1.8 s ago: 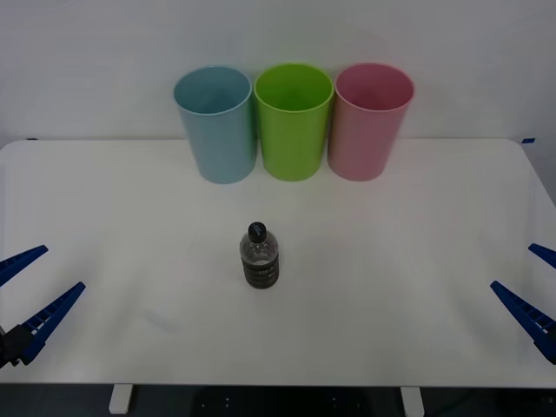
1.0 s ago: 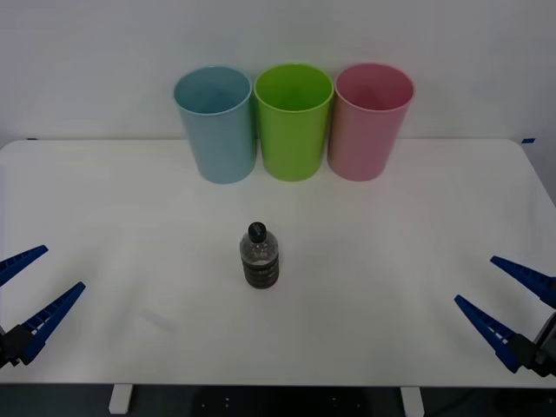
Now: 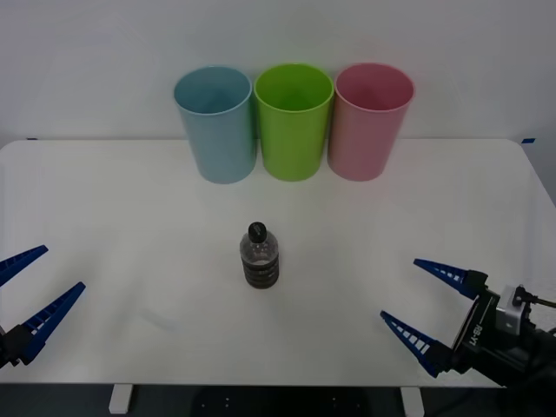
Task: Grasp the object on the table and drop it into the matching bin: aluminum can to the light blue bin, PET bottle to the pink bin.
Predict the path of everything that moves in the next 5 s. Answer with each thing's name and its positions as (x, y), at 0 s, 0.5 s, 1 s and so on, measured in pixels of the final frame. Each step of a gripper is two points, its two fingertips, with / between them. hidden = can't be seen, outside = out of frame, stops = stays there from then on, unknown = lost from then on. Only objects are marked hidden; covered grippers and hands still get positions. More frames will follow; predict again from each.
PET bottle with black cap: (260, 256) (260, 256) (260, 256) (260, 256) (260, 256) (260, 256) (260, 256) (262, 255) (269, 249) (292, 230) (316, 211)
robot's right gripper: (387, 311)/(417, 264) (354, 303)/(386, 258) (328, 297)/(359, 256) (306, 291)/(335, 251) (282, 285)/(312, 246) (260, 280)/(290, 243) (241, 275)/(272, 239) (240, 271)/(267, 240) (249, 259)/(256, 251) (260, 244)/(267, 237) (293, 217)/(301, 210)

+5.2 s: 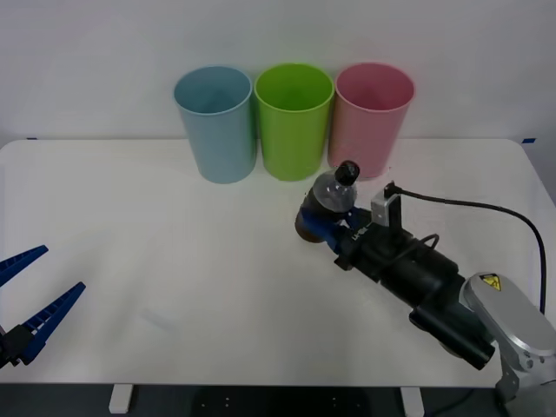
PET bottle with black cap: (326, 203) (363, 159) (400, 115) (410, 67) (407, 36) (396, 27) (384, 49) (367, 124) hidden hidden hidden
robot's right gripper: (308, 205)/(316, 200) (347, 165)/(355, 162) (370, 119)/(378, 116) (383, 72)/(392, 69) (385, 43)/(395, 41) (376, 36)/(385, 34) (371, 37)/(385, 35) (355, 41)/(399, 32) (362, 55)/(407, 41) (375, 101)/(419, 78) (392, 156)/(433, 120)

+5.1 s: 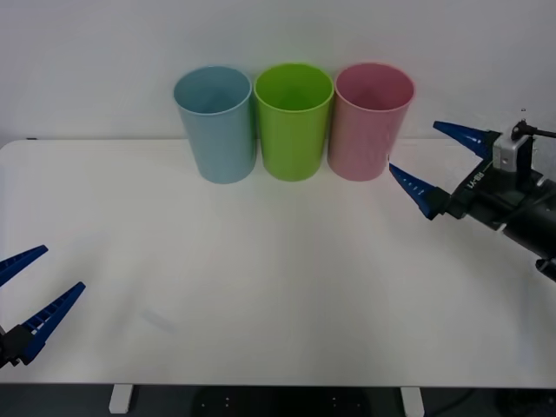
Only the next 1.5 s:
robot's right gripper: (394, 165)/(434, 128) (410, 220)/(446, 177) (425, 255)/(459, 212) (433, 268)/(467, 227)

